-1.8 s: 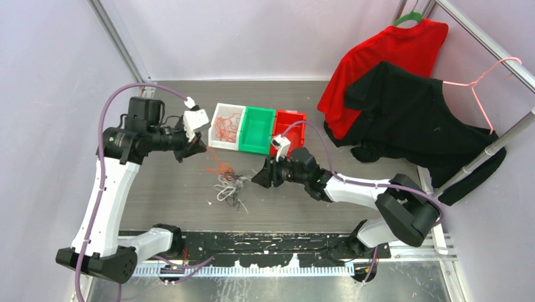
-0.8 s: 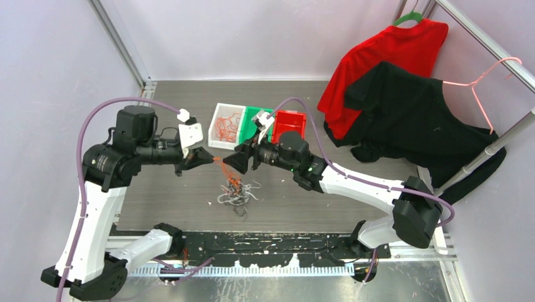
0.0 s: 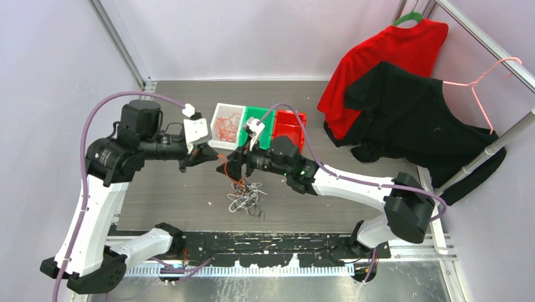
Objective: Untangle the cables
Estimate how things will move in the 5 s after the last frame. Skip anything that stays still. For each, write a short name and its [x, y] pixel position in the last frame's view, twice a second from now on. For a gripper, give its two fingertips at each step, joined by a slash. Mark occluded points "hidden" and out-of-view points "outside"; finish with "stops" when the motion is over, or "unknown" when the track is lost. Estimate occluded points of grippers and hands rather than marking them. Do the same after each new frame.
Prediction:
orange cable: [232, 174] [235, 165] [236, 143] [223, 107] [216, 92] [224, 108] [227, 111] [223, 94] [214, 74] [197, 67] [165, 59]
white cable: [243, 198] [248, 198] [248, 208] [230, 182] [222, 161] [234, 173] [240, 181] stops
white cable: [247, 199] [252, 199] [251, 210] [232, 185] [223, 164] [235, 176] [242, 185] [244, 190] stops
black cable: [250, 201] [243, 198] [237, 199] [227, 168] [224, 151] [236, 176] [243, 191] [245, 194] [247, 198] [249, 198] [251, 198]
robot's left gripper: [219, 156]/[219, 156] [225, 140]/[225, 140] [218, 105]/[218, 105] [193, 52]/[193, 52] [203, 75]/[204, 75] [214, 90]/[215, 91] [213, 91]/[214, 91] [211, 77]/[211, 77] [186, 34]/[187, 34] outside outside
robot's right gripper: [217, 169]/[226, 158] [218, 176]/[227, 168] [232, 185]/[242, 178] [245, 188]/[254, 181] [239, 166]/[253, 154] [222, 151]/[234, 137] [219, 155]/[225, 148] [230, 173]/[234, 170] [243, 183]/[249, 180] [244, 185]/[253, 179] [246, 188]/[257, 182]

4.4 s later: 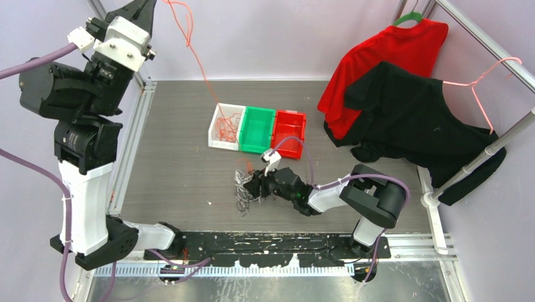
orange cable: [201, 68] [169, 60] [170, 67] [205, 81] [213, 71] [221, 87] [229, 72] [229, 96] [227, 122] [227, 126] [227, 128]
robot's left gripper: outside outside outside [186, 27]/[186, 27] [209, 42]/[209, 43] [223, 52]/[224, 52] [221, 16]/[221, 17] [223, 73]/[223, 73] [225, 98]/[225, 98] [230, 112]/[230, 112] [231, 122]/[231, 122]
robot's right gripper: [244, 185]/[253, 179] [246, 188]/[256, 182] [245, 182]/[257, 174] [232, 154]/[246, 145] [238, 150]/[253, 142] [255, 155]/[270, 149] [258, 156]/[272, 151] [260, 156]/[275, 151] [261, 157]/[276, 152] [263, 156]/[277, 152] [269, 161]/[283, 157]

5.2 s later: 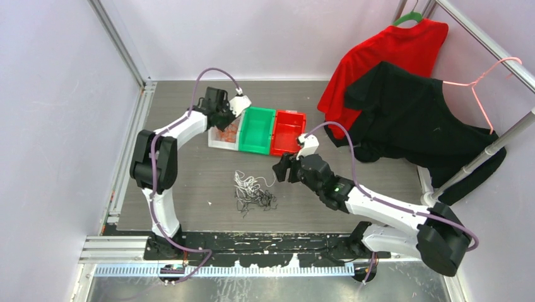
black cable: [257, 199] [257, 199] [257, 199] [257, 199] [257, 199] [257, 199] [263, 200] [266, 200] stops
robot's left gripper: [227, 122]/[229, 124] [221, 113]/[232, 128] [223, 125]/[233, 136] [227, 169]/[231, 175] [237, 176]/[240, 178] [234, 177]/[235, 177] [229, 170]/[230, 171] [227, 169]/[231, 172] [221, 168]/[225, 171] [222, 167]/[225, 170] [226, 158]/[229, 162]
robot's right gripper: [274, 166]/[290, 163] [287, 180]/[304, 177] [281, 176]/[296, 173] [260, 175]/[271, 171] [261, 184]/[272, 180] [265, 199]/[268, 197] [279, 196]/[290, 192] [255, 177]/[266, 170] [243, 186]/[250, 179] [243, 176]/[244, 176] [237, 163]/[237, 163]

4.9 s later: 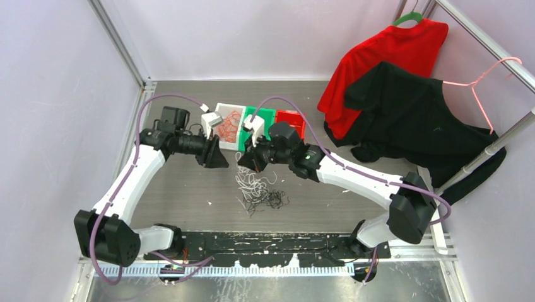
white cable: [246, 174] [242, 173] [245, 173] [245, 171] [244, 166] [243, 163] [238, 154] [229, 128] [220, 102] [221, 88] [242, 95]
robot's left gripper: [226, 160]/[229, 164] [231, 154]/[232, 160] [229, 161]/[230, 174] [242, 156]/[243, 160] [238, 157]/[238, 157] [236, 161]/[236, 161] [236, 152]/[237, 153] [238, 137]/[238, 137] [227, 109]/[227, 110] [206, 64]/[206, 65] [235, 81]/[236, 81]
robot's right gripper: [239, 163]/[239, 163] [232, 162]/[232, 162] [233, 154]/[233, 154] [232, 157]/[232, 157] [247, 160]/[247, 160] [254, 162]/[255, 160] [255, 169]/[264, 155] [236, 165]/[244, 156] [249, 179]/[255, 175] [261, 188]/[269, 184] [265, 164]/[280, 157]

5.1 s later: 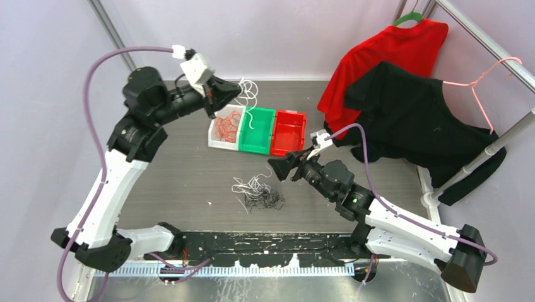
white cable: [247, 97] [267, 111] [279, 119] [288, 126] [288, 132] [288, 138] stops
white cable: [251, 186] [251, 186] [251, 186] [251, 186] [251, 186] [251, 186] [251, 186] [251, 186] [250, 185] [243, 177] [235, 173]
black cable: [263, 199] [263, 199] [263, 199] [263, 199] [263, 199] [263, 199] [263, 199] [263, 199] [263, 198] [259, 197] [250, 191]
robot's left gripper: [243, 88]/[243, 88] [275, 109]/[275, 110] [292, 119]/[292, 119] [288, 116]/[290, 120] [267, 126]/[273, 140] [229, 174]/[230, 187] [234, 176]/[232, 190] [238, 178]/[238, 185] [236, 182]/[236, 182] [234, 163]/[234, 163] [234, 155]/[234, 155]
robot's right gripper: [269, 159]/[286, 153] [302, 150]/[323, 151] [318, 148]/[339, 152] [316, 151]/[337, 154] [304, 152]/[325, 153] [277, 163]/[295, 159] [279, 161]/[295, 159] [282, 159]/[297, 157] [282, 159]/[299, 157] [267, 164]/[283, 159] [236, 161]/[252, 149]

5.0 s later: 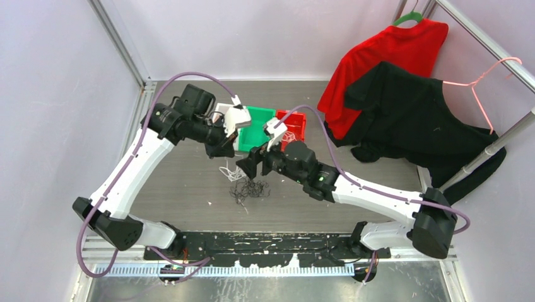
white cable: [235, 173] [239, 171] [235, 171] [241, 161] [241, 155] [237, 153] [238, 156] [239, 152] [240, 147] [242, 143] [252, 123]
black cable: [250, 191] [248, 191] [239, 197] [246, 202] [249, 204] stops
robot's left gripper: [234, 154]/[234, 155] [233, 150]/[233, 151] [233, 131]/[233, 131] [227, 102]/[228, 102] [228, 98]/[228, 99] [226, 95]/[226, 95] [229, 102]/[229, 103] [227, 107]/[227, 108] [230, 108]/[230, 108] [227, 87]/[227, 88] [202, 41]/[202, 41]
robot's right gripper: [237, 161]/[253, 150] [234, 154]/[251, 144] [239, 164]/[254, 156] [258, 180]/[273, 173] [262, 157]/[280, 150] [248, 150]/[263, 139] [220, 142]/[231, 127] [220, 135]/[230, 125] [211, 131]/[218, 125] [228, 156]/[235, 152] [246, 173]/[252, 171]

